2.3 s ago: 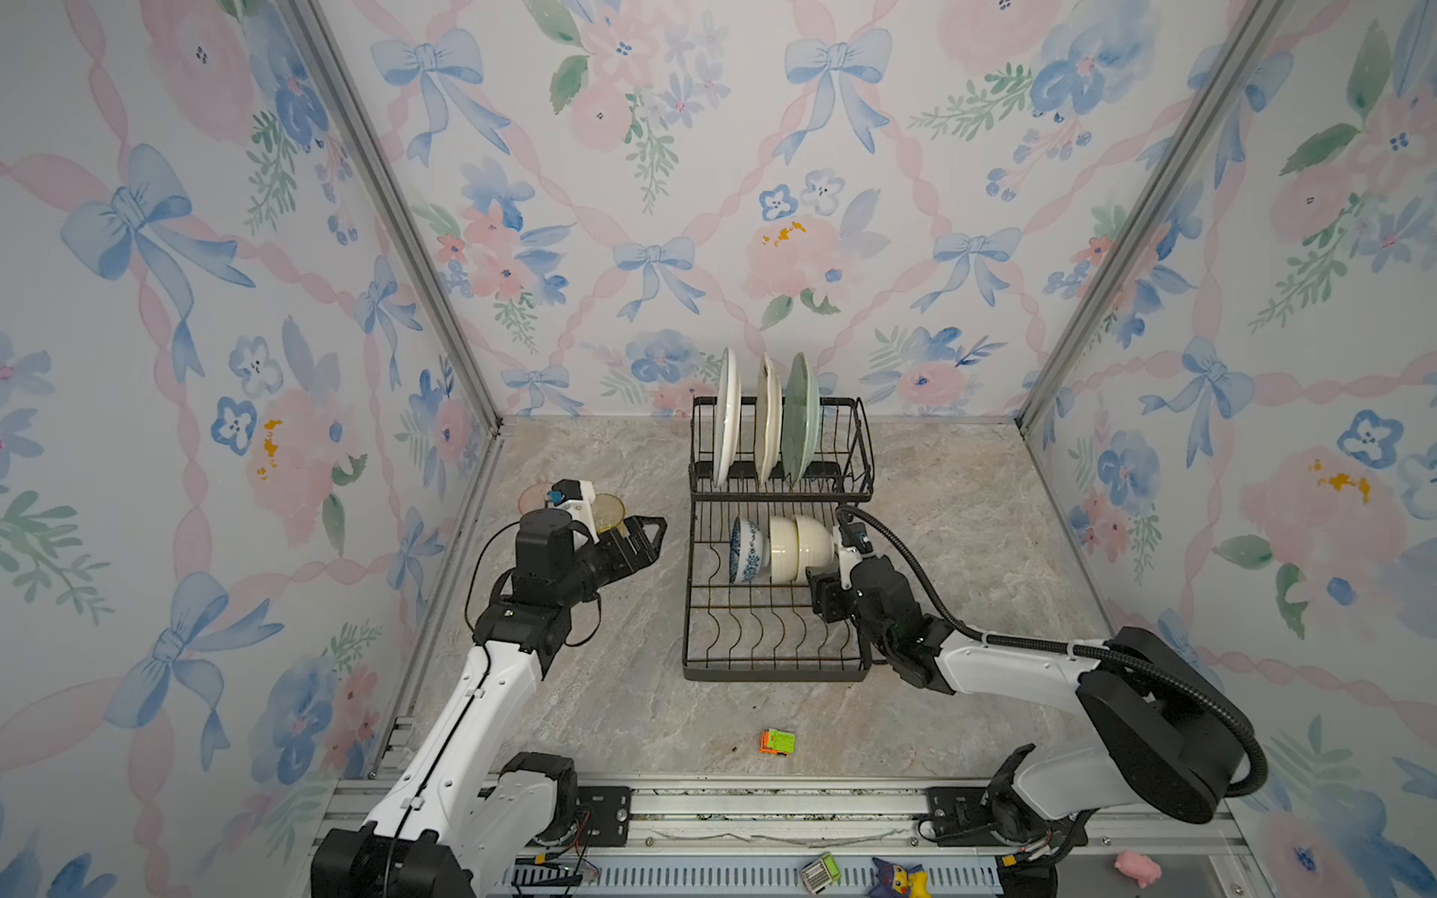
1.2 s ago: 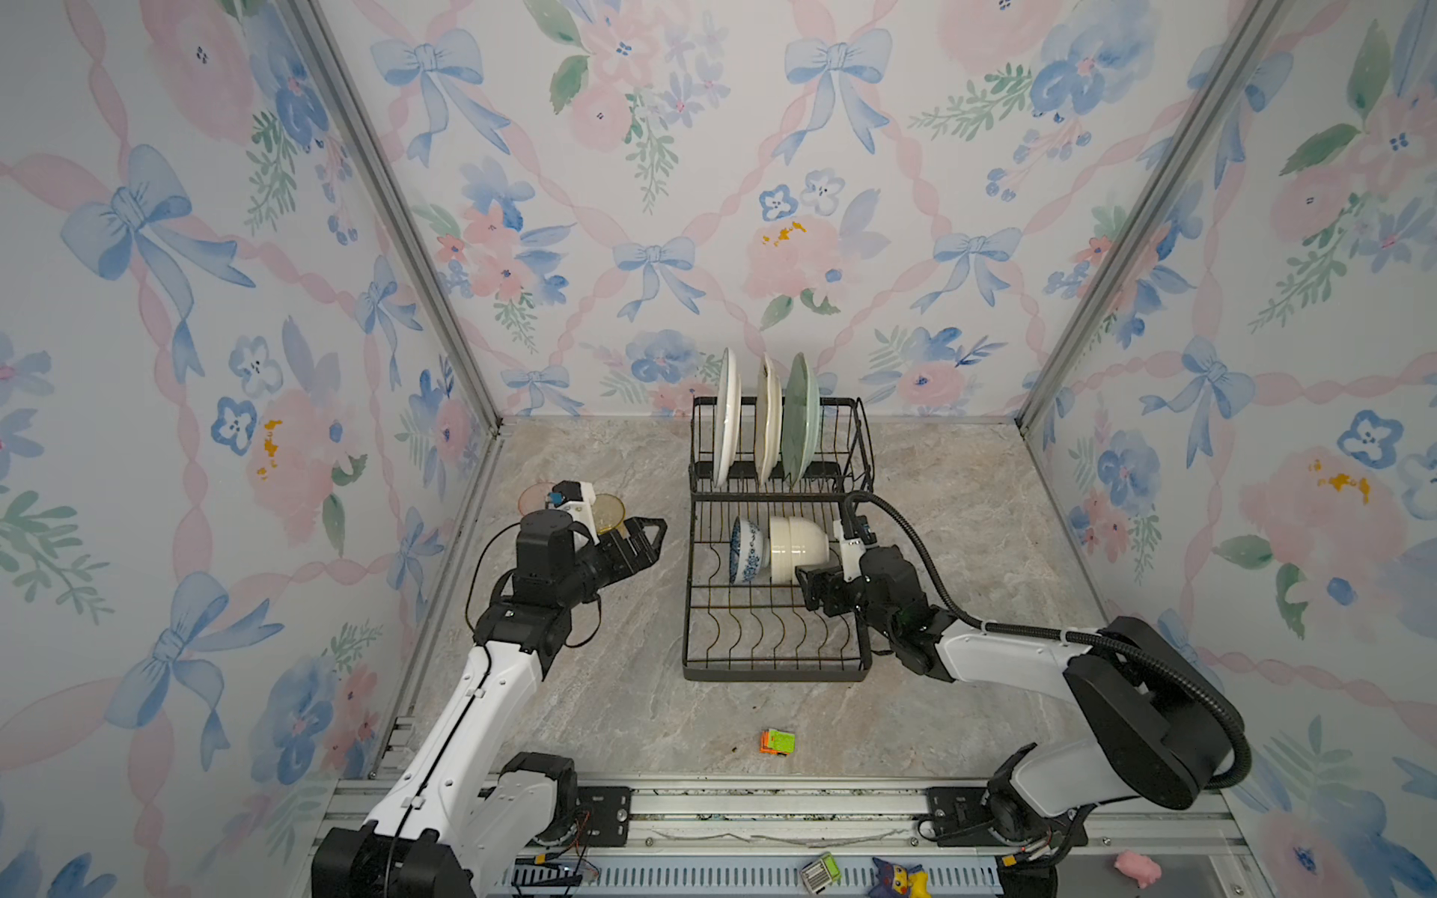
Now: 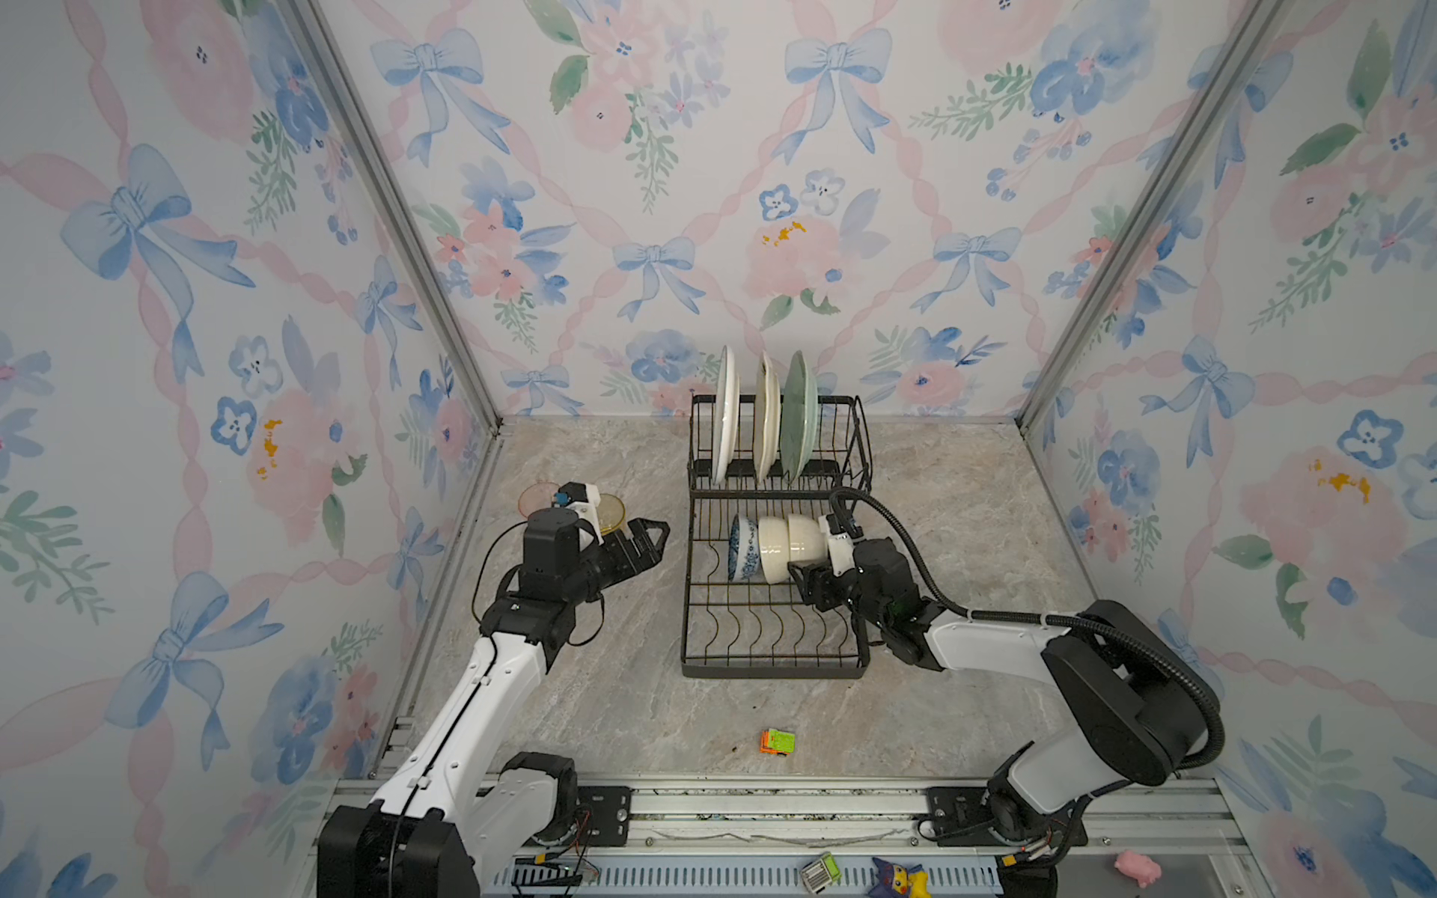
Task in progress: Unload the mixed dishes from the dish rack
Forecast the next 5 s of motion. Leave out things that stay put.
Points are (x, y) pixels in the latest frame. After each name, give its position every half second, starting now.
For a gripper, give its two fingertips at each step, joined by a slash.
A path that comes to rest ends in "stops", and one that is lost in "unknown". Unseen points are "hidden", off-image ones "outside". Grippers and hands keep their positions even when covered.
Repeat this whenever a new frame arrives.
robot's left gripper: (624, 548)/(666, 528) (625, 548)/(667, 529) (625, 548)/(667, 529) (627, 548)/(669, 529) (662, 555)/(705, 545) (695, 561)/(735, 552) (723, 561)/(760, 551) (744, 558)/(780, 548) (754, 559)/(785, 552) (759, 557)/(782, 551) (761, 549)/(777, 544)

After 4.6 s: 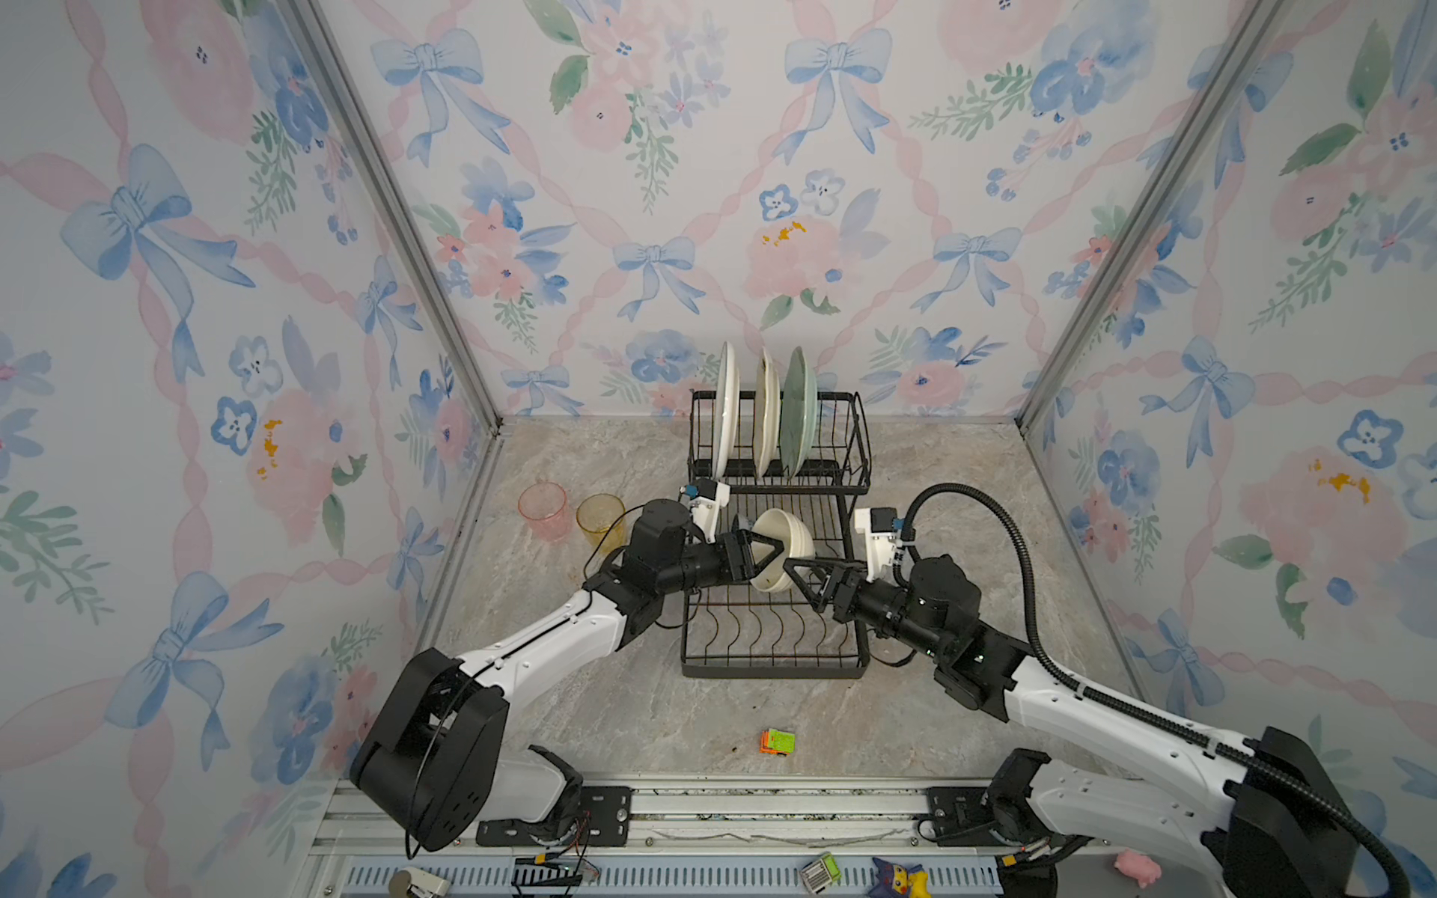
cream bowl: (781, 550) (777, 548) (774, 550) (772, 551) (768, 555) (761, 563) (695, 565) (642, 564) (617, 557) (604, 560) (602, 568)
robot's left gripper: (759, 553)/(781, 547) (761, 548)/(776, 544) (765, 548)/(767, 547) (765, 551)/(767, 550) (764, 557)/(766, 556) (752, 566)/(754, 565) (695, 576)/(697, 575) (612, 586)/(615, 584) (587, 570)/(590, 568) (572, 580)/(575, 579) (570, 581)/(585, 573)
robot's right gripper: (786, 563)/(807, 562) (783, 562)/(803, 560) (784, 559)/(803, 555) (782, 554)/(807, 550) (777, 556)/(804, 550) (770, 561)/(802, 550) (776, 554)/(814, 540) (801, 531)/(839, 523) (822, 542)/(866, 530) (814, 557)/(859, 546) (810, 559)/(855, 550)

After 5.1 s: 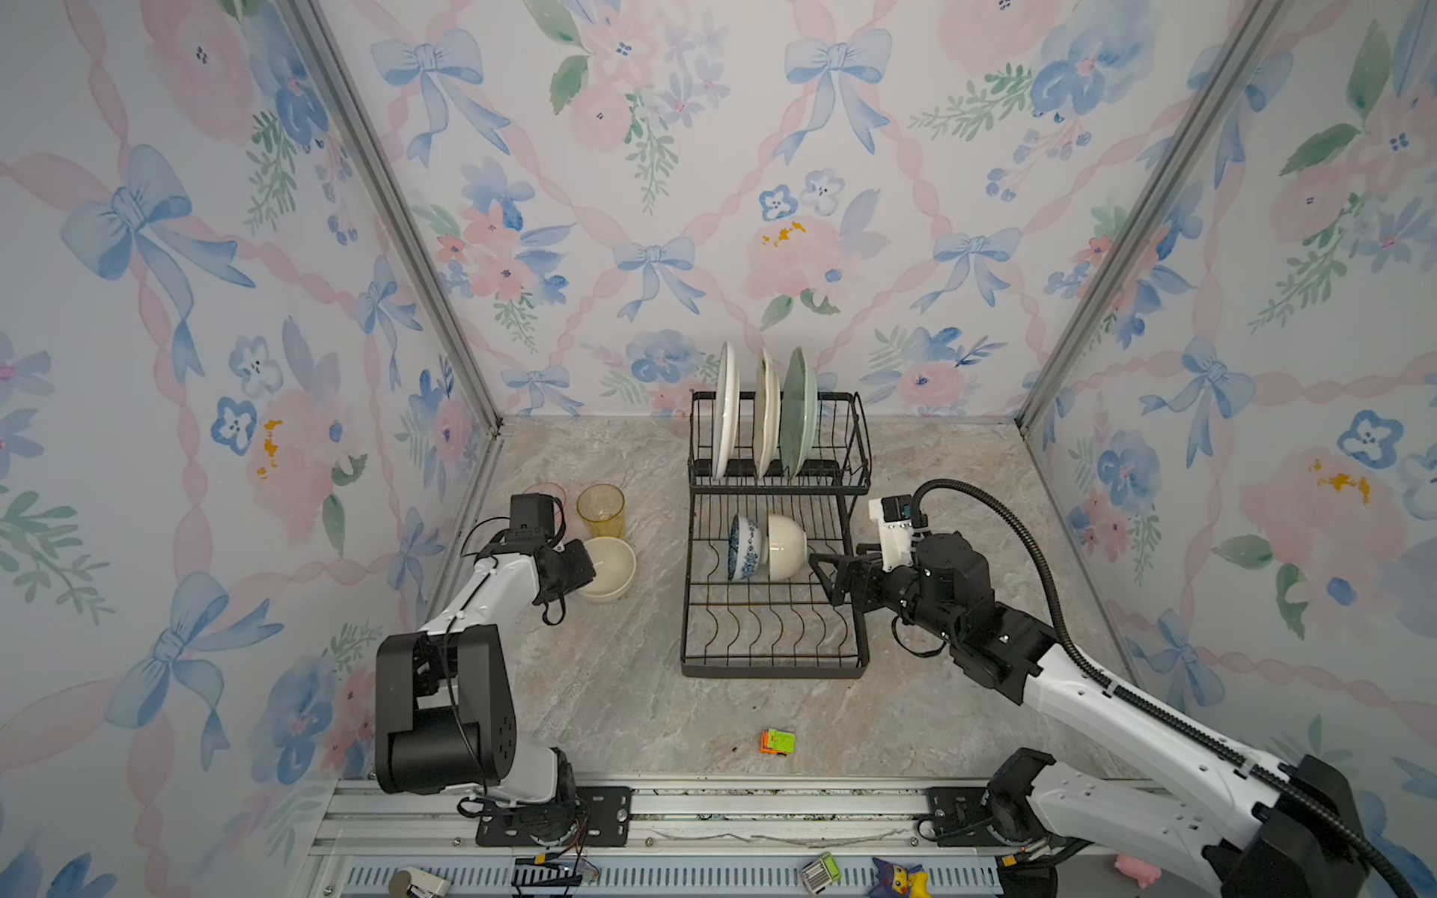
robot's left gripper: (570, 581)/(587, 572) (550, 566)/(601, 542) (580, 541)/(633, 522) (587, 545)/(639, 526) (593, 538)/(643, 519) (601, 542)/(649, 523) stops
robot's right gripper: (810, 558)/(855, 549) (796, 557)/(841, 550) (788, 564)/(836, 558) (783, 569)/(831, 564) (779, 570)/(827, 566) (775, 568)/(823, 565) (773, 564)/(818, 561) (770, 568)/(815, 561) stops

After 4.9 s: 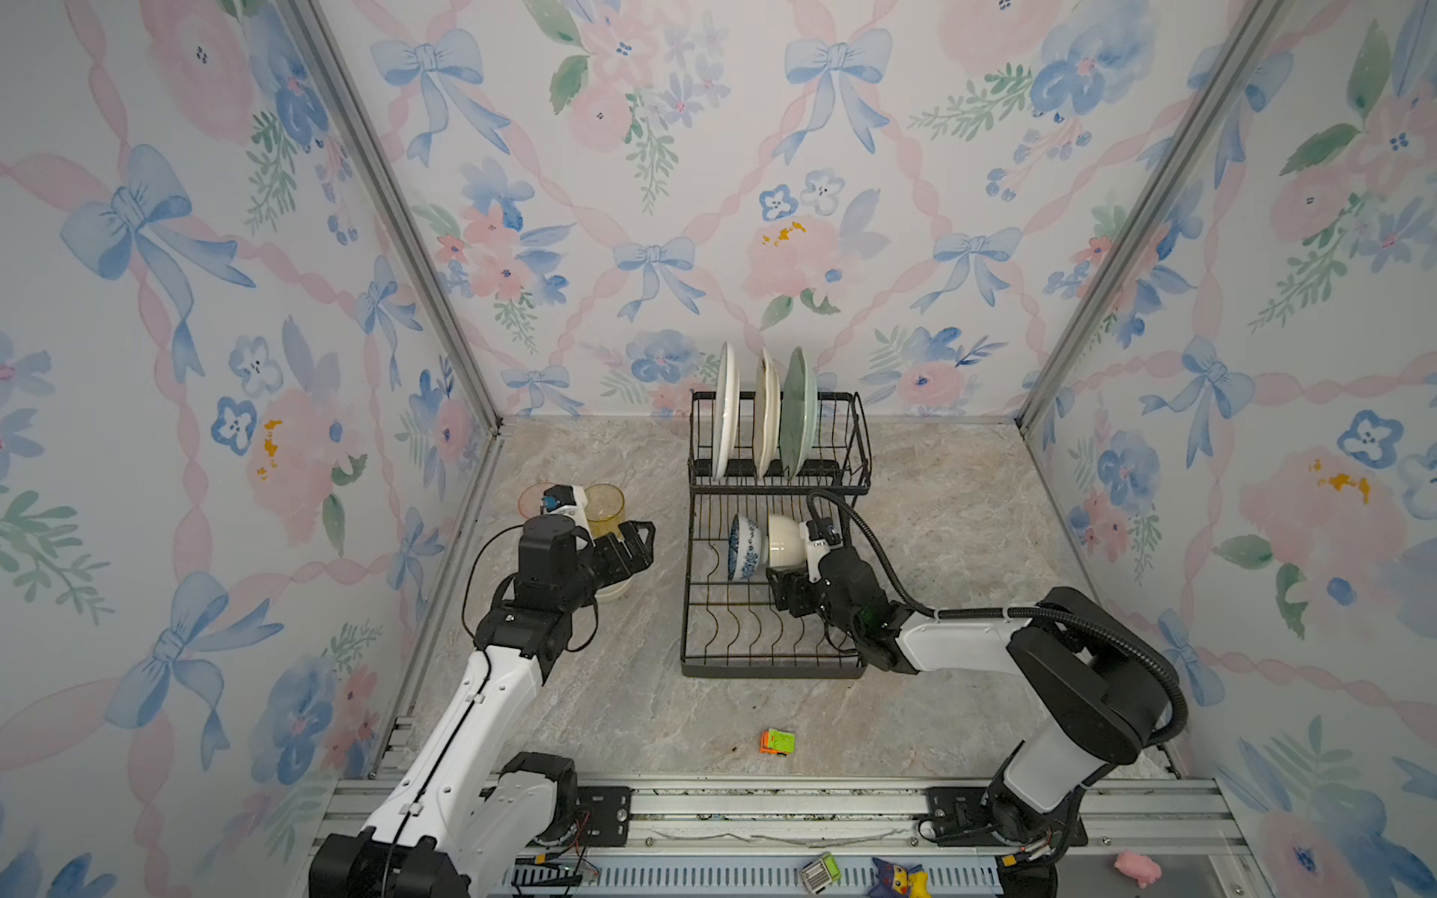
robot's left gripper: (604, 546)/(652, 528) (604, 547)/(652, 528) (605, 547)/(652, 528) (606, 549)/(653, 530) (606, 550)/(653, 530) (606, 550)/(653, 531) (606, 551)/(653, 531) (607, 552)/(654, 533) (607, 552)/(654, 533) (608, 552)/(655, 533) (646, 552)/(687, 541)
robot's right gripper: (767, 572)/(805, 563) (770, 570)/(805, 562) (771, 571)/(804, 563) (772, 571)/(804, 562) (776, 565)/(808, 554) (776, 561)/(812, 550) (770, 559)/(807, 548) (772, 554)/(806, 543) (775, 551)/(810, 540) (787, 548)/(823, 537) (794, 548)/(828, 545)

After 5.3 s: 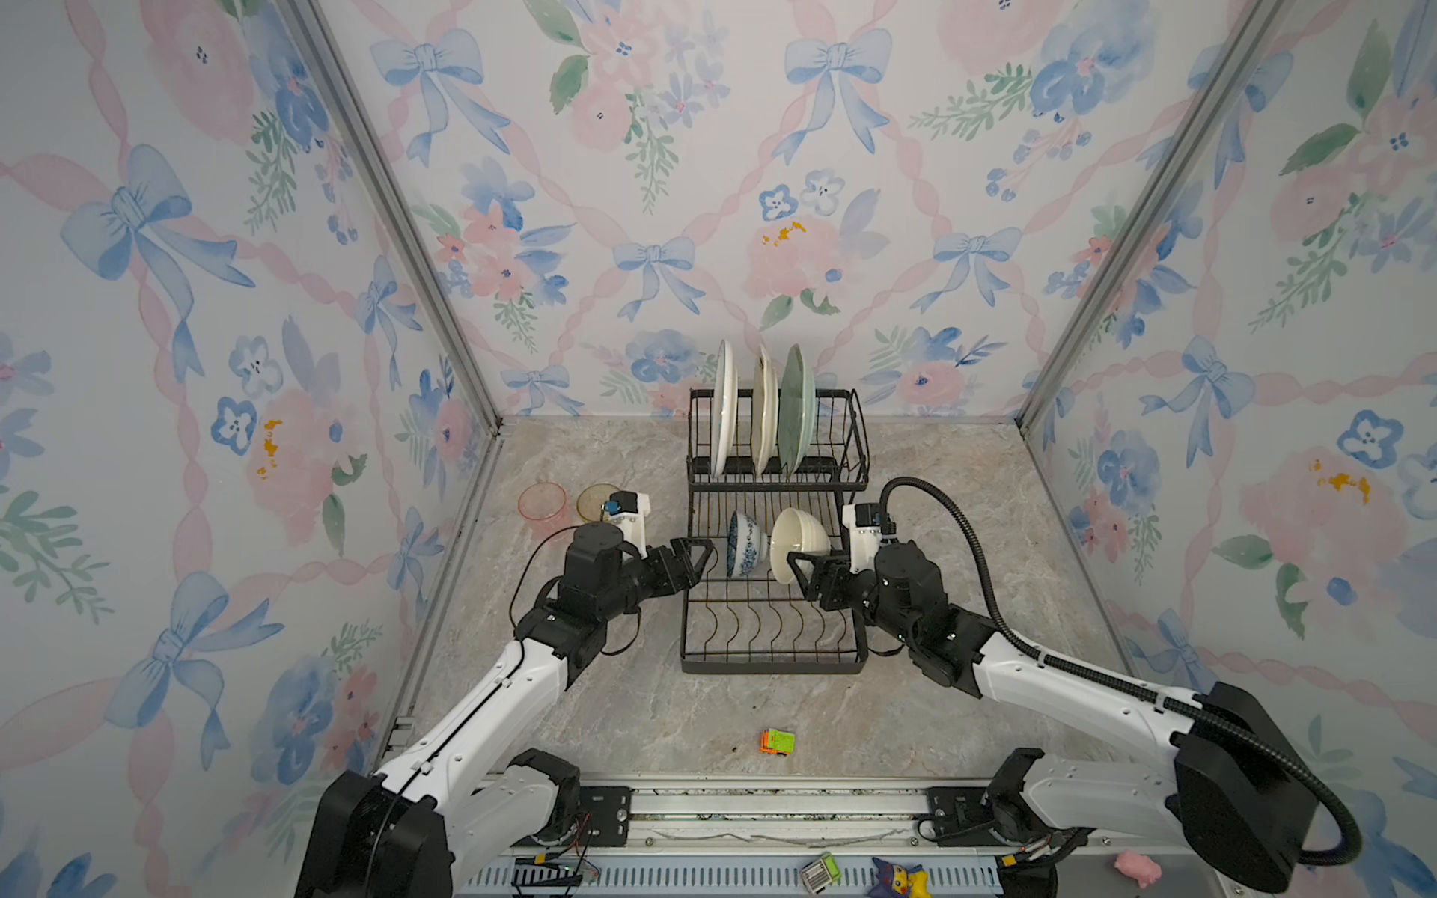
cream bowl: (799, 546) (782, 550) (772, 553) (762, 556) (759, 554) (757, 554) (735, 561) (673, 554) (617, 545) (600, 545) (600, 552)
robot's left gripper: (673, 553)/(710, 546) (702, 563)/(735, 557) (726, 561)/(748, 557) (733, 558)/(748, 555) (740, 557)/(743, 557) (739, 555)/(741, 555) (724, 564)/(727, 564) (640, 561)/(643, 560) (577, 540)/(580, 539) (567, 557)/(570, 556) (571, 568)/(574, 567)
robot's right gripper: (789, 556)/(821, 554) (777, 561)/(805, 560) (769, 566)/(797, 563) (758, 566)/(785, 562) (758, 562)/(784, 559) (755, 561)/(784, 557) (755, 563)/(796, 551) (784, 549)/(833, 533) (815, 540)/(866, 526) (824, 546)/(875, 532) (823, 548)/(874, 535)

